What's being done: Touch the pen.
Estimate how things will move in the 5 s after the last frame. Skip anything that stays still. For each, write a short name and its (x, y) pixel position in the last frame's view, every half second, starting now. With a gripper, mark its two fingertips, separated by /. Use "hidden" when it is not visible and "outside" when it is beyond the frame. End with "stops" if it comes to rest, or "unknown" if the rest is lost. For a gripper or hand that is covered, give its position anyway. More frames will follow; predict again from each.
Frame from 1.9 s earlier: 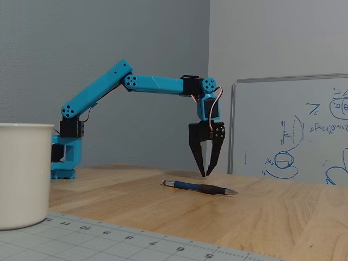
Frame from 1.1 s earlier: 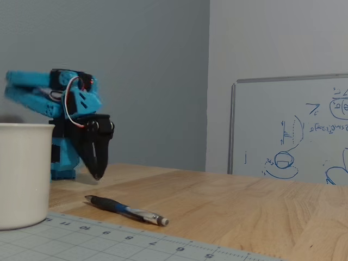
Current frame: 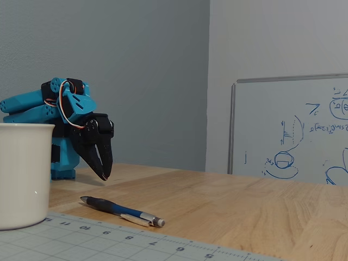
blue and black pen: (122, 211) (122, 211) (122, 211) (122, 211) (122, 211) (122, 211) (123, 211) (130, 209) (138, 208) stops
black robot gripper: (104, 180)/(107, 178) (113, 152)/(116, 150) (125, 139)/(127, 138) (133, 160)/(134, 160) (129, 195)/(130, 196) (123, 200)/(125, 202) (120, 203)/(121, 205) (126, 198)/(127, 199) (131, 192)/(133, 193) (135, 196)/(136, 197) (138, 202)/(139, 203)

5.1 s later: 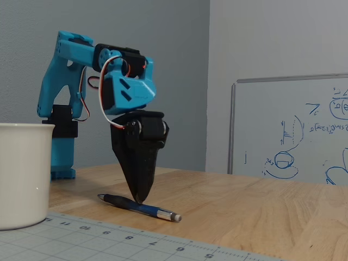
black robot gripper: (138, 203)/(140, 204) (142, 199)/(144, 200) (147, 195)/(148, 196) (151, 196)/(152, 197) (155, 198)/(157, 199) (151, 204)/(153, 205) (146, 205)/(149, 206) (131, 195)/(133, 195) (121, 191)/(123, 191) stops

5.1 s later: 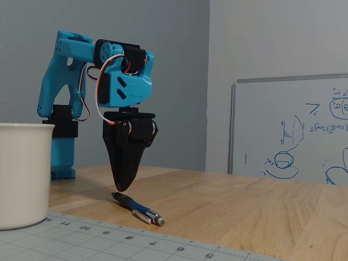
black robot gripper: (120, 191)/(121, 191) (120, 191)/(121, 191) (121, 192)/(123, 192) (126, 194)/(128, 195) (126, 194)/(128, 195) (126, 194)/(128, 195) (126, 194)/(128, 195) (126, 194)/(128, 195) (125, 194)/(128, 195) (124, 194)/(128, 195) (128, 191)/(133, 191)

